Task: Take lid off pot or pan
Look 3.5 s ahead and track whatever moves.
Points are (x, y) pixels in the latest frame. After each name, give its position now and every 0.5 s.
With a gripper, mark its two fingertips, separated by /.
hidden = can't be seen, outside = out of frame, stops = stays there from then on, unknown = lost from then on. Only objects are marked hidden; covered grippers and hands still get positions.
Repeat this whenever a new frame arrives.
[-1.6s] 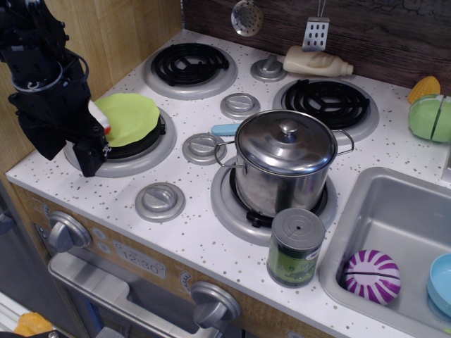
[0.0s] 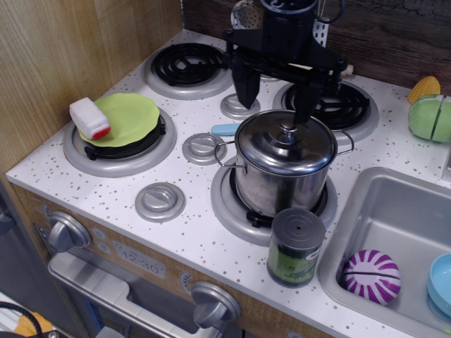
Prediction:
steel pot lid: (285, 142) (282, 141) (278, 141) (278, 130) (294, 81) (308, 101) (322, 120) (333, 136)
black robot gripper: (247, 108)/(301, 123) (253, 116)/(295, 128) (259, 125)/(290, 133) (268, 122)/(288, 127) (285, 71)/(304, 77) (289, 86)/(316, 92) (293, 102)/(328, 108) (296, 114)/(338, 120)

